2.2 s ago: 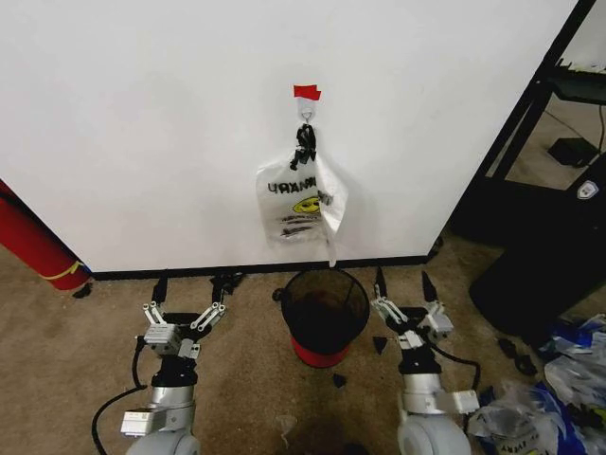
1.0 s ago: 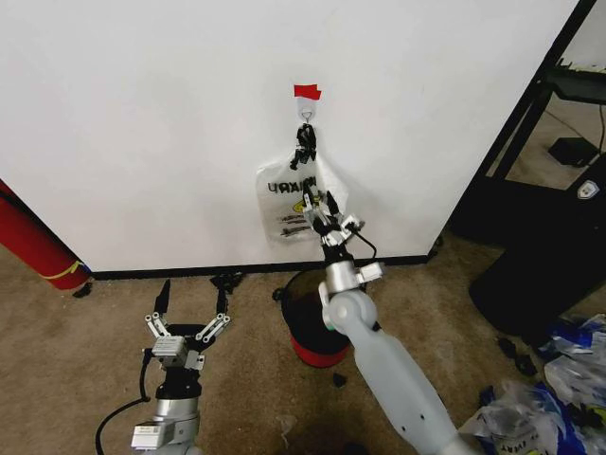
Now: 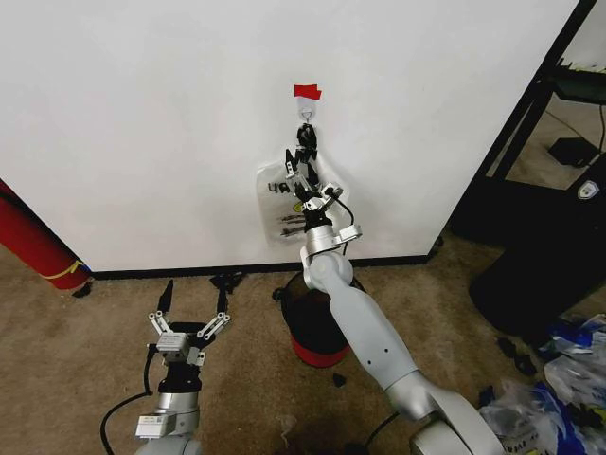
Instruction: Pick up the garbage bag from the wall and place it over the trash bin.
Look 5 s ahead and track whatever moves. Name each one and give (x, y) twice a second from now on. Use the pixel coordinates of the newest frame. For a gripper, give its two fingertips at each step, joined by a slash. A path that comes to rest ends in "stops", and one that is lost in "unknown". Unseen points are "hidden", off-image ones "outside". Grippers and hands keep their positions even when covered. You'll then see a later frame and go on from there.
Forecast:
clear plastic bag with blue handles: (303, 194) (303, 194) (303, 194) (304, 196) (306, 198) (309, 205) (320, 224) (325, 231) (322, 228) stops
robot's right gripper: (306, 163)/(289, 153) (304, 157)/(290, 150) (303, 154)/(299, 151) (300, 158)/(300, 157) (304, 190)/(304, 190) (319, 248)/(319, 248) (336, 291)/(336, 291) (336, 318)/(336, 319) (336, 327)/(336, 327) (356, 280)/(351, 284) (380, 321)/(368, 348)

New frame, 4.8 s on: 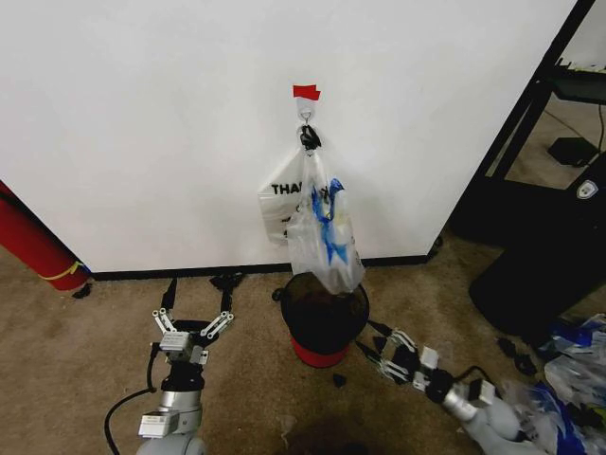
robot's left gripper: (178, 279)/(226, 282) (187, 279)/(234, 282) (183, 281)/(231, 284) (187, 280)/(234, 283) (191, 281)/(237, 284) (190, 282)/(236, 286) (187, 283)/(234, 286) (230, 258)/(274, 269) (300, 234)/(337, 249) (307, 224)/(337, 236) (312, 227)/(324, 231)
robot's right gripper: (369, 325)/(361, 344) (380, 280)/(355, 304) (315, 240)/(290, 271) (300, 232)/(278, 261) (327, 225)/(304, 249) (326, 228)/(315, 240) (336, 241)/(336, 241) (357, 220)/(357, 220) (359, 231)/(359, 231) (356, 233)/(356, 233) (352, 235)/(352, 235)

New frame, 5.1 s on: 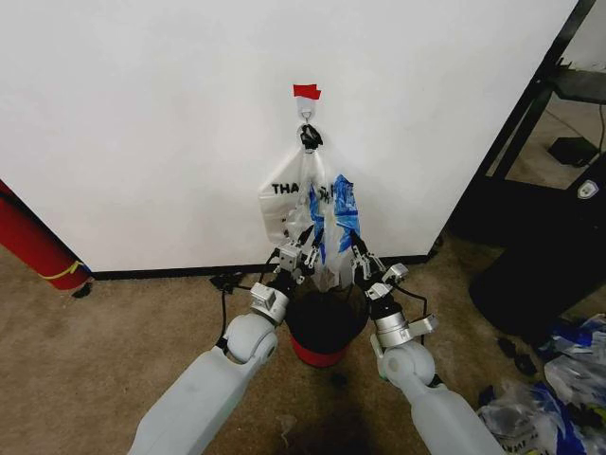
clear plastic bag with blue handles: (325, 221) (328, 219) (328, 231) (326, 255) (333, 280) (347, 280) (330, 279) (324, 279) (329, 291) (335, 312) (327, 314)
robot's left gripper: (314, 229)/(321, 231) (303, 220)/(303, 220) (275, 240)/(275, 240) (261, 262)/(261, 262) (263, 264)/(264, 264) (273, 265)/(273, 265) (251, 252)/(251, 252) (259, 268)/(259, 268) (278, 305)/(278, 305) (272, 318)/(273, 319) (257, 331)/(257, 331)
robot's right gripper: (352, 235)/(352, 235) (367, 234)/(367, 234) (383, 271)/(383, 271) (387, 310)/(387, 310) (399, 317)/(398, 317) (429, 271)/(429, 271) (398, 289)/(398, 289) (389, 294)/(389, 295) (384, 320)/(383, 320) (401, 353)/(401, 353) (387, 350)/(387, 350)

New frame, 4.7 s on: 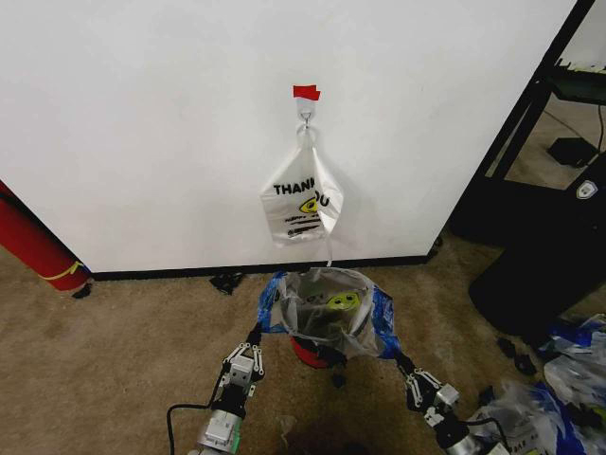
robot's left gripper: (263, 323)/(263, 323) (263, 336)/(263, 336) (268, 339)/(268, 339) (265, 333)/(268, 334) (257, 340)/(278, 354) (235, 259)/(271, 286) (301, 231)/(319, 260) (318, 246)/(328, 276) (317, 262)/(324, 278) (316, 275)/(317, 277) (291, 286)/(292, 286)
robot's right gripper: (396, 352)/(396, 352) (382, 349)/(382, 349) (379, 339)/(379, 339) (380, 334)/(380, 334) (409, 347)/(396, 355) (431, 278)/(399, 298) (522, 224)/(465, 223) (589, 233)/(523, 222) (570, 238)/(508, 228) (560, 242)/(500, 233) (547, 242)/(488, 235)

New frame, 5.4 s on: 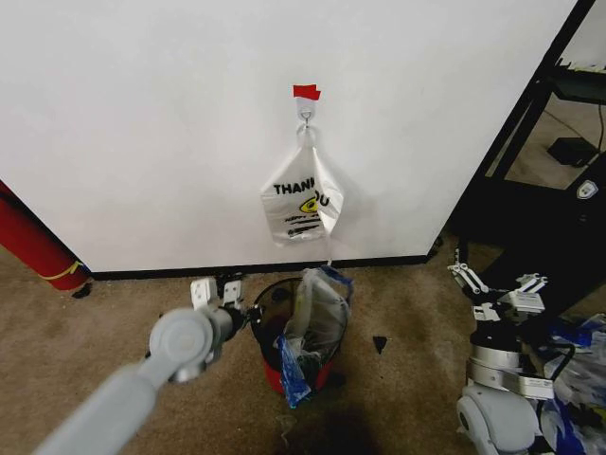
clear plastic bag with blue handles: (315, 328) (332, 326) (339, 337) (339, 339) (337, 339) (336, 339) (335, 339) (330, 338) stops
black mesh trash bin with red base: (297, 335) (313, 331) (321, 338) stops
robot's left gripper: (264, 305)/(265, 304) (278, 317)/(279, 316) (284, 324)/(285, 323) (276, 315)/(291, 311) (303, 282)/(339, 296) (306, 297)/(331, 307) (316, 301)/(321, 303) (293, 295)/(293, 295) stops
robot's right gripper: (523, 240)/(468, 235) (508, 241)/(453, 237) (504, 243)/(450, 241) (498, 246)/(445, 243) (488, 260)/(439, 257) (470, 287)/(424, 285) (459, 290)/(415, 290) (440, 292)/(400, 293) (374, 306)/(345, 316) (357, 315)/(330, 315) (357, 322)/(332, 320)

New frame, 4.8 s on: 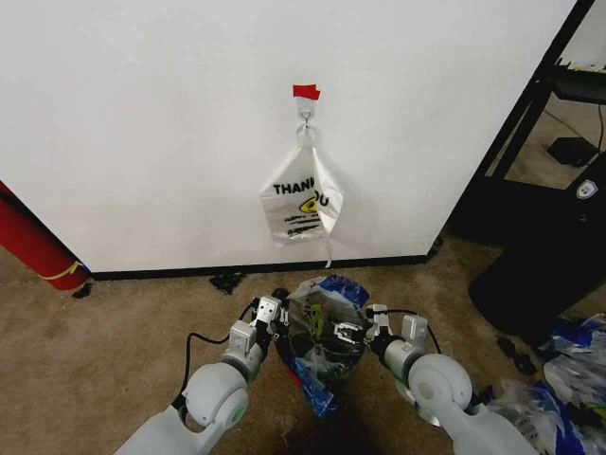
clear plastic bag with blue handles: (327, 337) (327, 338) (328, 338) (332, 338) (332, 330) (334, 317) (329, 327) (322, 334) (320, 336) (317, 338) (318, 345)
black mesh trash bin with red base: (320, 337) (320, 337) (320, 337) (329, 335) (330, 334) (336, 325) (333, 335) (326, 341) (325, 343) (324, 345) (325, 348)
robot's left gripper: (290, 297)/(290, 297) (291, 299)/(291, 299) (295, 302)/(295, 302) (293, 296)/(293, 297) (275, 297)/(276, 297) (275, 298)/(282, 301) (276, 268)/(301, 291) (281, 268)/(305, 297) (293, 274)/(303, 286) (296, 281)/(296, 281) (273, 278)/(273, 278)
robot's right gripper: (359, 320)/(330, 319) (354, 324)/(337, 322) (356, 324)/(355, 324) (368, 318)/(368, 318) (369, 308)/(368, 308) (372, 297)/(372, 296) (368, 294)/(368, 294) (352, 293)/(352, 294) (352, 298)/(351, 298) stops

